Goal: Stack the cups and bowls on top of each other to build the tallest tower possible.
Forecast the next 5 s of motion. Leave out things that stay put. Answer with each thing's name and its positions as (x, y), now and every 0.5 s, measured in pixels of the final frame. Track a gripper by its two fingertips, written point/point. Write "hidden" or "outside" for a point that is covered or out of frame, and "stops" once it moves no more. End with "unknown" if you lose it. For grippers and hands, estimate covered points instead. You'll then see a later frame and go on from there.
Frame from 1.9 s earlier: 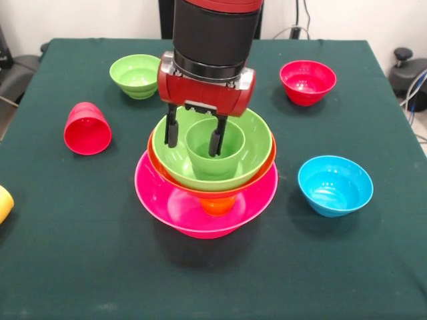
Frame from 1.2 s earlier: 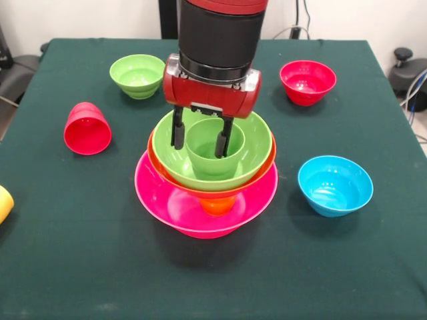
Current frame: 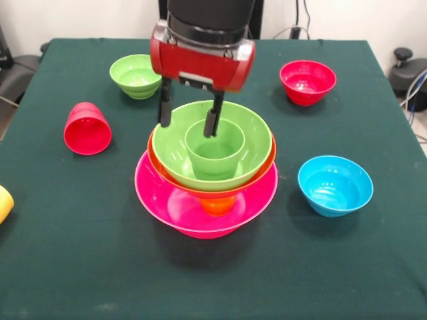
robot gripper: (165, 125)/(208, 135) (153, 99)/(198, 111) (182, 74)/(226, 90) (241, 61)/(281, 81) (257, 56)/(292, 76) (256, 52)/(284, 73) (240, 53)/(264, 74) (258, 45)/(277, 65) (255, 30)/(268, 50) (244, 27)/(253, 47) (249, 33)/(254, 53)

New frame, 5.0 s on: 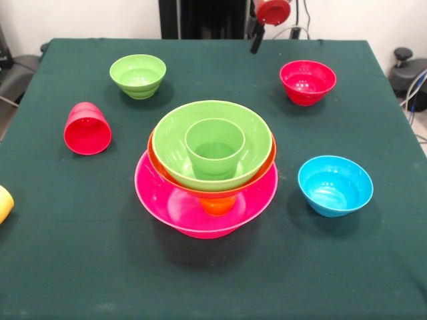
robot gripper: (249, 33)/(254, 53) (263, 43)/(266, 62) (276, 51)/(279, 69) (287, 54)/(292, 72) (294, 56)/(299, 74) (295, 65)/(299, 83) (298, 71)/(301, 90) (300, 73)/(303, 92) (297, 73)/(300, 91) (298, 75)/(301, 87) (301, 77)/(303, 84)

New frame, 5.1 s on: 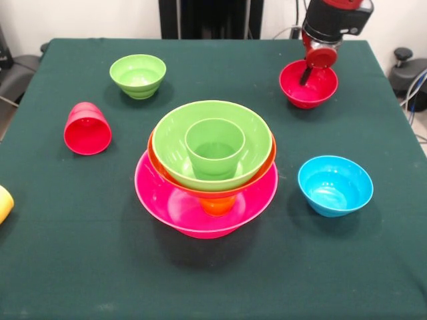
small red bowl: (308, 84) (308, 68) (300, 37) (271, 31) (262, 39) (244, 51) (202, 53) (169, 50) (164, 55) (175, 71) (179, 85)
robot gripper: (301, 77)/(303, 84) (300, 57)/(301, 63) (292, 27)/(293, 32) (265, 21)/(266, 27) (253, 31)/(254, 36) (234, 42)/(235, 47) (195, 43)/(196, 49) (165, 41)/(165, 47) (158, 45)/(158, 51) (166, 61)/(166, 67) (169, 74)/(170, 81)

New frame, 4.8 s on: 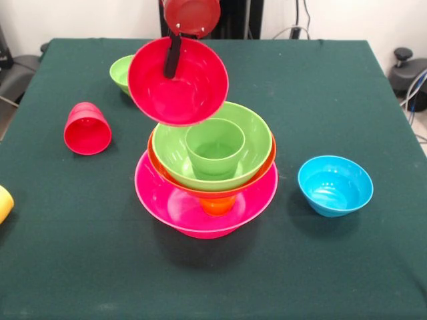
small red bowl: (178, 81) (181, 92) (199, 101) (218, 102) (229, 103) (232, 103) (231, 103) (232, 99) (234, 96) (226, 100) (207, 112)
robot gripper: (169, 70)/(169, 77) (170, 80)/(171, 86) (185, 87)/(186, 94) (201, 89)/(203, 96) (211, 90)/(213, 97) (213, 90)/(216, 97) (213, 90)/(215, 97) (214, 86)/(216, 92) (215, 82)/(217, 89) (208, 86)/(210, 93) (192, 97)/(193, 104)

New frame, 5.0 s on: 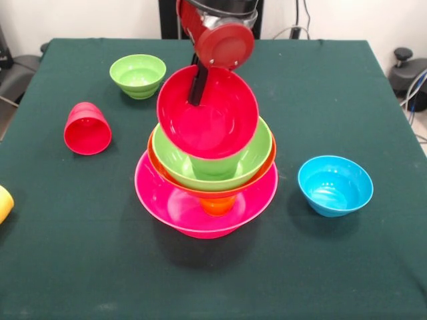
small red bowl: (207, 112) (207, 121) (208, 122) (211, 122) (220, 122) (228, 122) (231, 122) (231, 122) (233, 123) (242, 134) (246, 138)
green cup: (215, 149) (215, 150) (214, 150) (211, 150) (209, 150) (209, 150) (209, 150) (209, 150) (206, 150) stops
robot gripper: (192, 97)/(193, 104) (192, 105)/(193, 112) (193, 106)/(194, 112) (196, 106)/(197, 113) (203, 106)/(205, 113) (210, 106)/(212, 113) (213, 106)/(215, 113) (213, 106)/(215, 113) (211, 102)/(216, 113) (202, 86)/(215, 110) (182, 67)/(194, 93)

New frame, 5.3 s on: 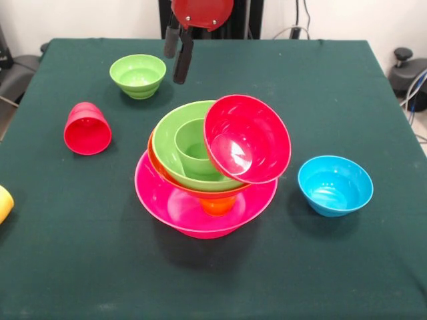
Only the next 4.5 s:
robot gripper: (169, 56)/(178, 82) (167, 51)/(177, 76) (173, 51)/(184, 76) (172, 51)/(184, 76) (172, 52)/(183, 78) (173, 53)/(186, 79) (186, 55)/(202, 81) (203, 58)/(222, 85) (214, 62)/(234, 88) (217, 61)/(239, 87)

